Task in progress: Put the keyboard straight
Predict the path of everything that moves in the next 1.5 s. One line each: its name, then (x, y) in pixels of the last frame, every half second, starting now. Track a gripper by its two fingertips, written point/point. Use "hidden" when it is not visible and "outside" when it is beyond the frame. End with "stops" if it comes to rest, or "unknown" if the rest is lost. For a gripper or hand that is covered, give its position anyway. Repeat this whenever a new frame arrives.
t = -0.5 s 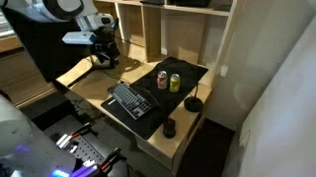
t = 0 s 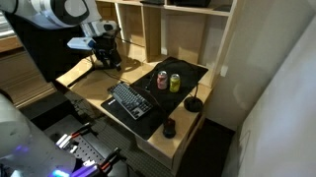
gripper: (120, 69)/(108, 67) (111, 101)/(103, 95) (112, 103)/(107, 97) (124, 119)/(124, 111)

